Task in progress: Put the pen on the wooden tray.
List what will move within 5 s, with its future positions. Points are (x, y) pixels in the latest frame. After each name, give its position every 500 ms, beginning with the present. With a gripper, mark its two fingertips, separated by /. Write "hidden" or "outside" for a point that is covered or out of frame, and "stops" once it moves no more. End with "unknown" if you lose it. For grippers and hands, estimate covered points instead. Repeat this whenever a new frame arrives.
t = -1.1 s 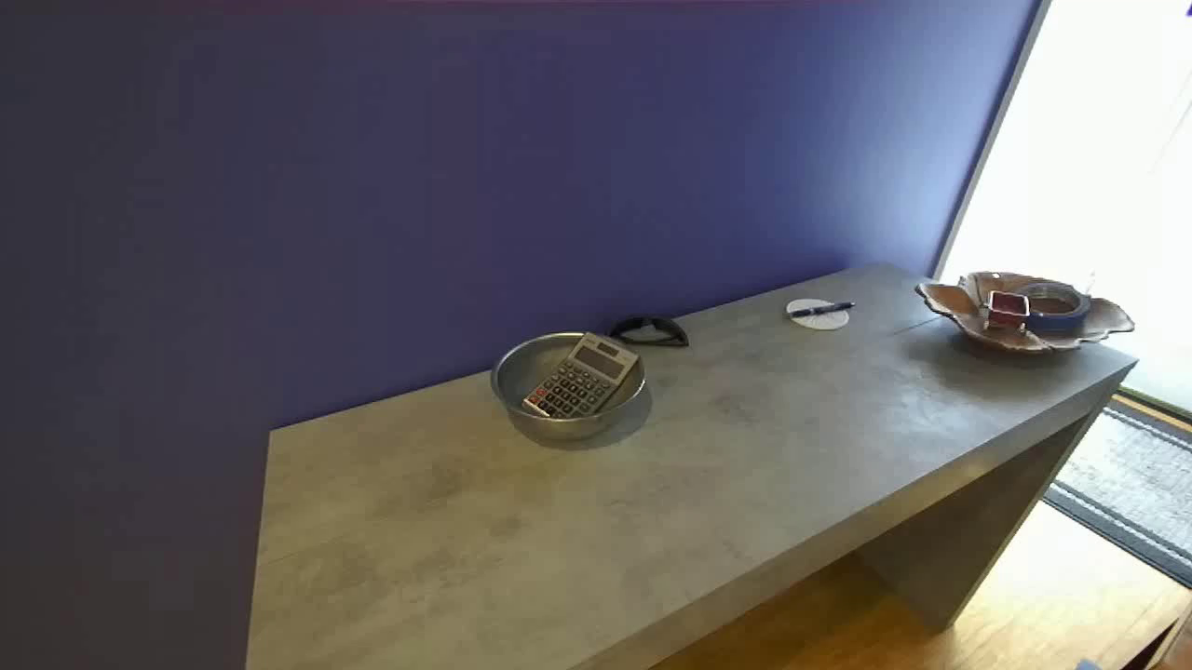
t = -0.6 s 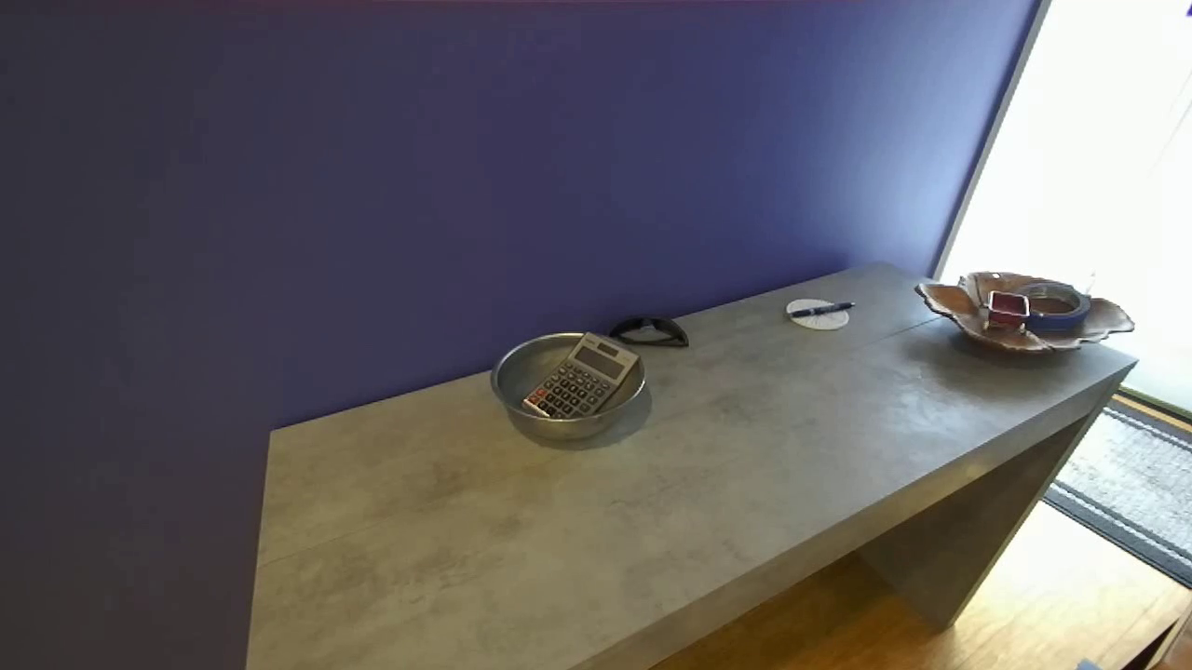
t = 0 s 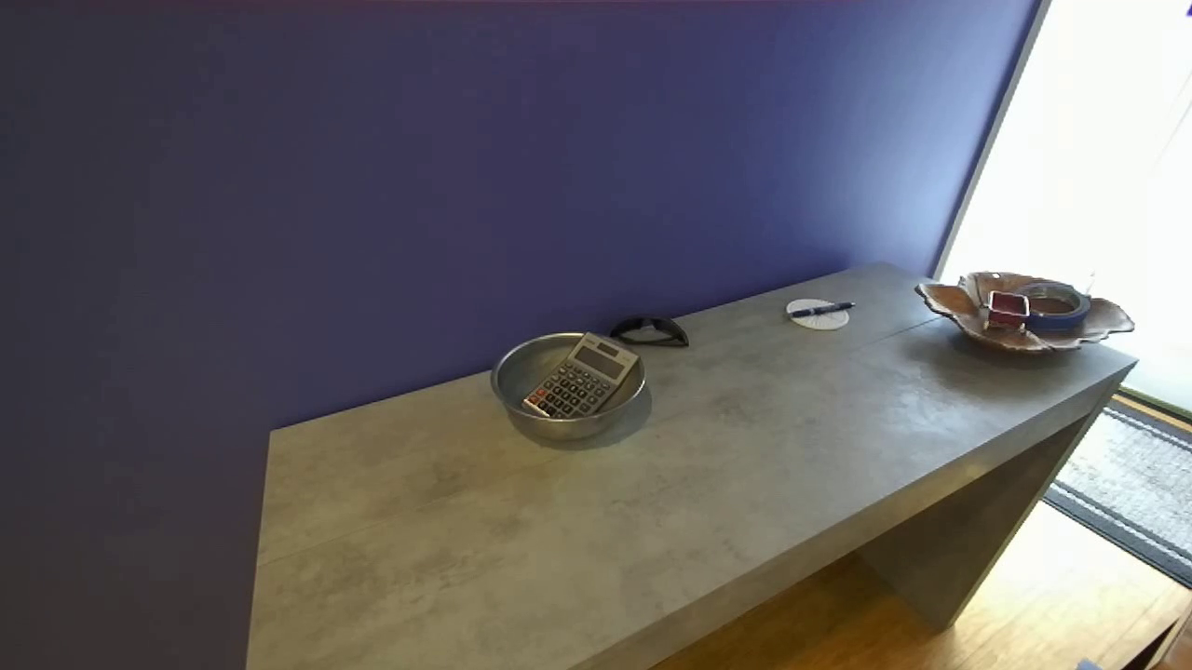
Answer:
dark blue pen: (821, 309) (821, 309) (821, 309) (821, 309) (821, 309) (821, 309) (821, 309) (821, 309) (822, 309) (830, 309) (858, 303)
gripper: outside outside (1060, 90)/(1042, 91) (951, 230)/(938, 246) (922, 253)/(910, 270) (851, 292)/(849, 312) (835, 298)/(835, 318) (825, 303)/(825, 323) (815, 305)/(813, 319) (815, 307)/(814, 310) (839, 307)/(839, 310)

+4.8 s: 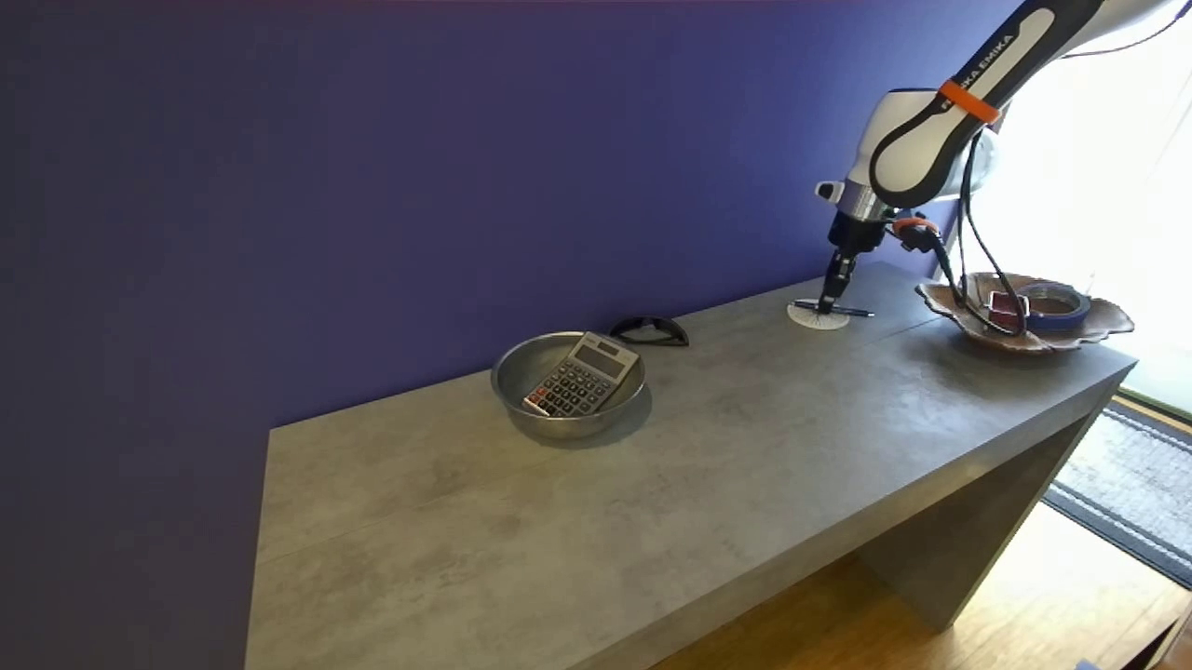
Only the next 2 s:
dark blue pen: (834, 309) (893, 293) (922, 289) (956, 292) (983, 301)
gripper: (823, 309)/(823, 312) (875, 294)/(876, 297) (910, 288)/(912, 290) (945, 290)/(945, 292) (960, 302)/(959, 303)

